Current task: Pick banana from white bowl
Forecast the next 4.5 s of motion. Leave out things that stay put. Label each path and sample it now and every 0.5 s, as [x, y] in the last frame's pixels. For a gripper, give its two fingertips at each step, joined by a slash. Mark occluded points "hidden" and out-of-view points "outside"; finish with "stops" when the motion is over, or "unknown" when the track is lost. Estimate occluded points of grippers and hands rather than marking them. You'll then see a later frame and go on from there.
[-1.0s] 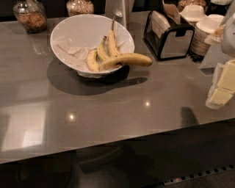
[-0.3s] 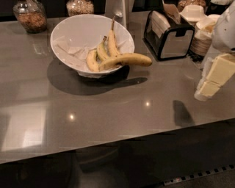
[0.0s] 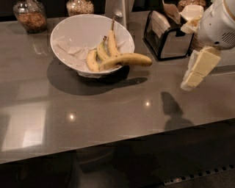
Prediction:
large yellow banana: [125, 60] [125, 60] [125, 60] [125, 60] [125, 60] [125, 60] [125, 60] [126, 59] [127, 58] [133, 52]
robot gripper with cream fingers: [185, 88]/[182, 29] [166, 77]/[161, 23] [151, 73]/[144, 23] [143, 75]/[137, 30] [138, 78]/[133, 35] [136, 76]/[132, 39] [133, 70]/[130, 48] [132, 67]/[131, 52] [133, 64]/[132, 52] [138, 58]/[137, 46]

